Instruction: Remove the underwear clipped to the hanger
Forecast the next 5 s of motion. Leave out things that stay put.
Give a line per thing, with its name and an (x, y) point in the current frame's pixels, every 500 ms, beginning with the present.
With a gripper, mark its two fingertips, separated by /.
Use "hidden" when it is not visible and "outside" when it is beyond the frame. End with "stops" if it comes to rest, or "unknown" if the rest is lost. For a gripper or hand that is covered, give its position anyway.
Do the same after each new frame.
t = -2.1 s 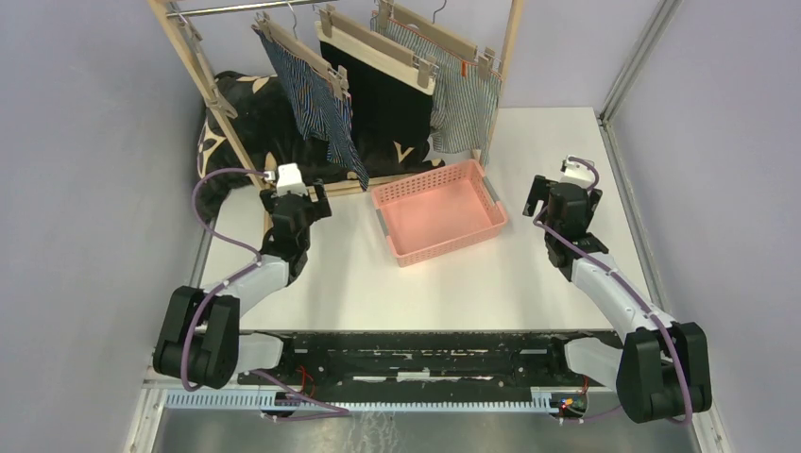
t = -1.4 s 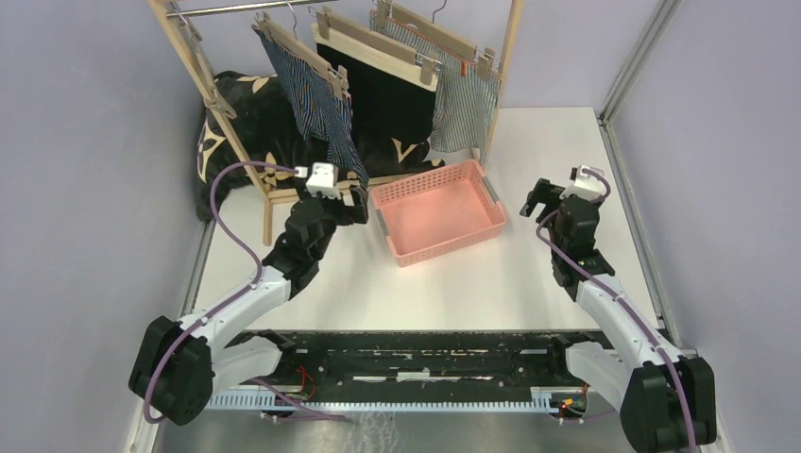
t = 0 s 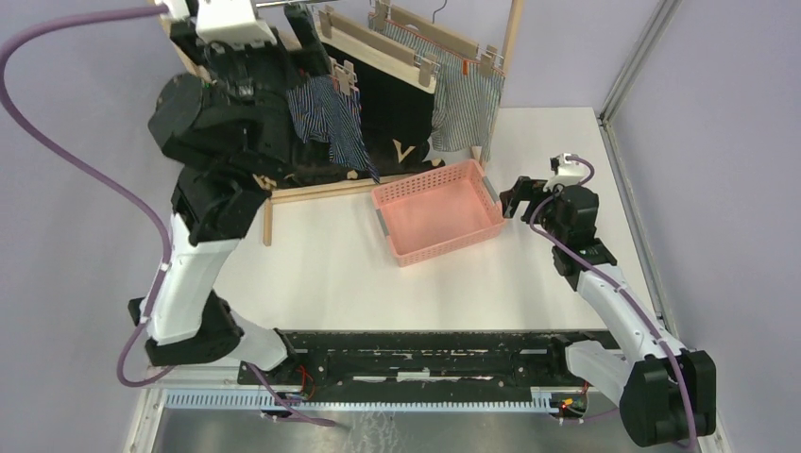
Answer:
navy striped underwear: (320, 105) (322, 106) (323, 106) (322, 107) (318, 109) (313, 114) (314, 105) (318, 99) (318, 95) (316, 90) (305, 97)
wooden clip hanger: (309, 53) (312, 53) (314, 53) (312, 54) (306, 56) (298, 56) (297, 53) (299, 51) (298, 49) (296, 48) (275, 62)
robot's left gripper: (243, 21)/(307, 11) (290, 25)/(335, 25) (301, 39)/(342, 37) (300, 63)/(338, 57) (296, 65)/(323, 59) (291, 64)/(313, 59) (292, 59)/(302, 57) (298, 57)/(298, 57) (298, 55)/(298, 55) (297, 48)/(297, 48) (276, 66)/(277, 66)

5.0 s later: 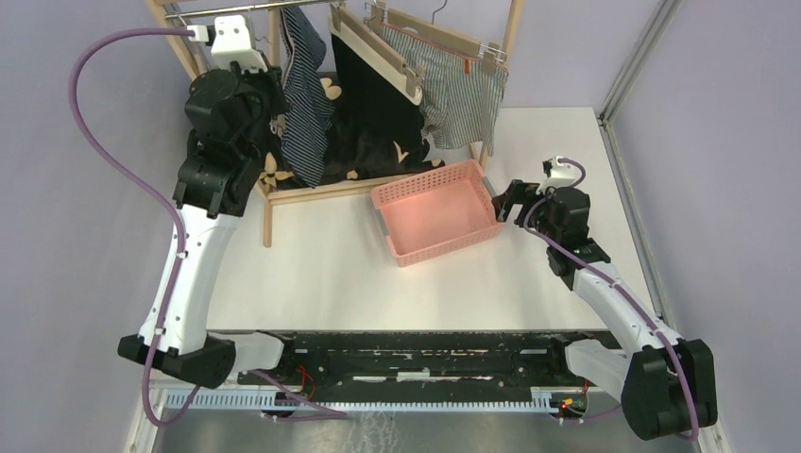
navy striped underwear: (304, 98) (308, 165) (340, 216) (376, 259) (396, 278) (407, 269) (406, 267) (401, 276) (386, 289) (384, 293) (397, 290)
wooden clip hanger: (274, 63) (293, 123) (333, 180) (370, 231) (385, 248) (390, 238) (392, 237) (393, 236) (394, 229) (405, 216) (420, 209)
robot's left gripper: (276, 68)/(277, 68) (292, 138)/(292, 138) (330, 201)/(330, 201) (355, 245)/(355, 245) (365, 259)/(366, 259) (373, 249)/(373, 249) (373, 251)/(373, 251) (375, 248)/(375, 248) (375, 246)/(375, 246) (380, 232)/(380, 232) (408, 230)/(408, 230)
robot's right gripper: (494, 199)/(526, 200) (488, 194)/(519, 195) (467, 182)/(494, 178) (458, 198)/(480, 188) (452, 202)/(464, 182) (446, 210)/(454, 186) (443, 208)/(450, 186) (435, 209)/(438, 197) (436, 208)/(441, 193) (428, 205)/(435, 181) (421, 202)/(426, 181)

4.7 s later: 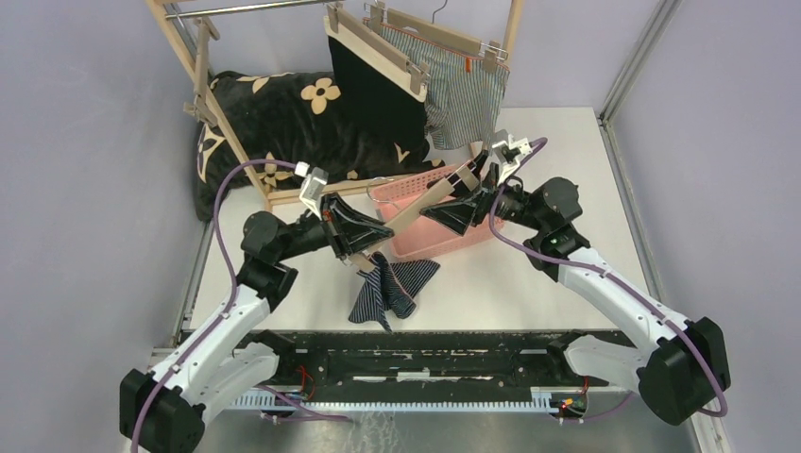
navy striped underwear: (390, 289) (404, 290) (405, 286) (405, 284) (407, 283) (410, 282) (411, 281) (408, 289) (402, 293) stops
wooden clip hanger: (414, 209) (425, 209) (425, 205) (425, 203) (431, 203) stops
robot's left gripper: (393, 230)/(393, 230) (410, 227)/(410, 227) (407, 222)/(407, 222) (406, 216)/(412, 232) (389, 214)/(403, 236) (388, 224)/(402, 243) (390, 230)/(400, 246) (398, 244)/(398, 244) (389, 224)/(398, 243) (396, 226)/(403, 239) (404, 240)/(404, 240)
robot's right gripper: (422, 208)/(428, 184) (423, 198)/(428, 178) (423, 194)/(425, 185) (422, 192)/(423, 191) (426, 192)/(427, 191) (435, 193)/(436, 192) (435, 190)/(435, 188) (435, 188)/(436, 186) (434, 190)/(434, 188) stops

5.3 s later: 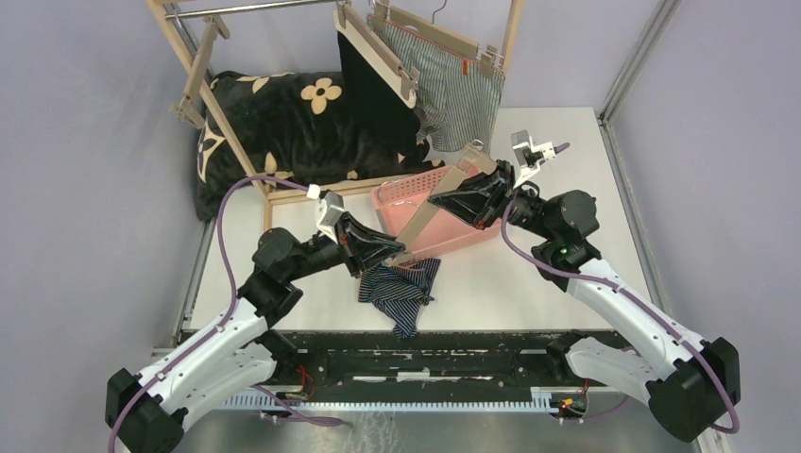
navy striped underwear: (399, 293) (399, 293) (399, 293) (399, 293) (398, 293) (392, 293) (379, 298) (383, 296) (397, 217) (410, 210) (424, 203)
wooden clip hanger: (436, 204) (393, 185) (340, 162) (299, 145) (285, 126) (295, 111) (292, 91) (278, 72) (267, 60) (261, 56) (256, 52)
robot's left gripper: (403, 242)/(403, 242) (400, 238)/(400, 238) (351, 211)/(351, 211) (292, 204)/(292, 204) (295, 178)/(295, 178) (296, 150)/(296, 150) (286, 132)/(286, 132) (275, 113)/(275, 113) (263, 98)/(263, 98) (259, 92)/(259, 92) (252, 86)/(252, 86)
robot's right gripper: (431, 194)/(431, 192) (426, 203)/(430, 187) (423, 218)/(433, 192) (405, 285)/(420, 258) (399, 314)/(415, 285) (390, 326)/(404, 305) (391, 320)/(391, 320) (387, 292)/(387, 292) (419, 194)/(419, 194) (447, 174)/(447, 174) (444, 180)/(444, 180)

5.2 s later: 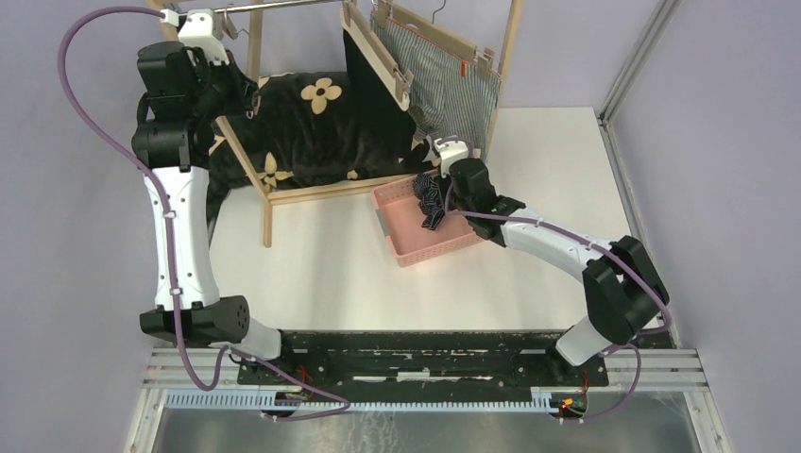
wooden clip hanger: (377, 50) (377, 50) (377, 50) (377, 50) (378, 50) (378, 50) (373, 49) (369, 48) (367, 46) stops
robot's left gripper: (253, 85)/(253, 85) (239, 83)/(259, 81) (200, 72)/(241, 67) (211, 61)/(253, 61) (315, 60)/(352, 68) (356, 43)/(392, 48) (358, 40)/(394, 40) (360, 47)/(388, 45) (362, 51)/(365, 51) stops
robot's right gripper: (443, 186)/(443, 186) (443, 196)/(443, 196) (430, 199)/(454, 190) (437, 181)/(466, 170) (432, 190)/(462, 176) (433, 199)/(463, 184) stops

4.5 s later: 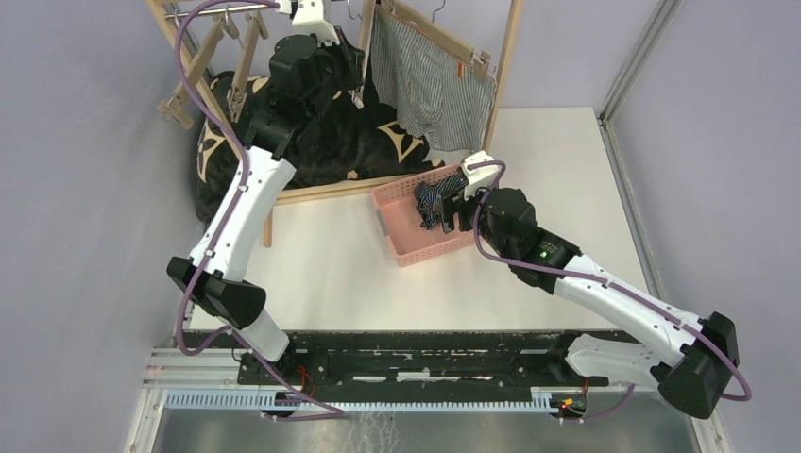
black underwear with cream waistband: (370, 79) (370, 77) (372, 75) (360, 71) (348, 80) (342, 128) (342, 187) (392, 243) (400, 263) (410, 264) (412, 261)
wooden clip hanger: (363, 44) (362, 43) (362, 40) (348, 45) (333, 62) (330, 111) (332, 173) (378, 225) (391, 241) (398, 247) (398, 241)
robot's left gripper: (357, 53)/(361, 52) (358, 54)/(363, 54) (359, 53)/(359, 53) (345, 59)/(345, 59) (330, 78)/(330, 78) (322, 135)/(322, 135) (317, 201)/(317, 201) (354, 244)/(354, 244) (366, 259)/(366, 259) (367, 262)/(367, 262) (367, 256)/(367, 256)
robot's right gripper: (436, 202)/(465, 187) (436, 202)/(465, 187) (437, 203)/(466, 188) (437, 203)/(466, 188) (434, 206)/(462, 191) (435, 206)/(462, 191) (457, 181)/(495, 168) (449, 195)/(479, 168) (429, 229)/(442, 192) (429, 216)/(429, 213) (432, 220)/(438, 196)

